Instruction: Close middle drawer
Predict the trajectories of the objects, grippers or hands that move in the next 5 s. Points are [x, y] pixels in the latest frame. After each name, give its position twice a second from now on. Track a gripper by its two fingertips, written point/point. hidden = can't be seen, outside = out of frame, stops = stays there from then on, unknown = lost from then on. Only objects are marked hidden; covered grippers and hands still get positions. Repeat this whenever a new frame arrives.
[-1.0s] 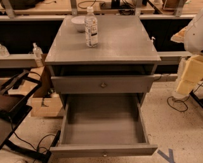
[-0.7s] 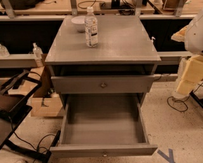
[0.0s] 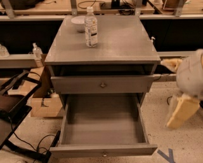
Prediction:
gray wooden drawer with knob: [104, 125] [104, 125] [104, 125] [104, 125] [104, 125] [104, 125] [104, 125] [104, 123] [104, 121] [104, 118] [104, 116]
robot gripper: [161, 62]/[169, 127] [156, 94]/[157, 153] [152, 124]/[150, 162] [148, 128]/[146, 162] [139, 138]/[139, 162] [133, 154]/[133, 162] [130, 159]/[130, 161] [126, 155]/[126, 158] [121, 152]/[121, 155] [120, 150]/[120, 153] [116, 145]/[117, 148]

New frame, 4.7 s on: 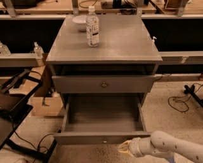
gray wooden drawer with knob: [104, 117] [104, 116] [104, 114] [103, 112] [103, 111] [103, 109] [103, 107] [103, 106] [103, 104] [103, 102] [103, 101]
robot gripper: [118, 147]/[118, 151] [116, 145]/[116, 147] [113, 141]/[114, 144] [112, 138]/[112, 140] [112, 136]/[112, 138] [112, 133]/[113, 135] [113, 130]/[113, 132] [114, 126]/[114, 128] [114, 122]/[115, 124] [115, 119]/[115, 121] [116, 117]/[116, 119]

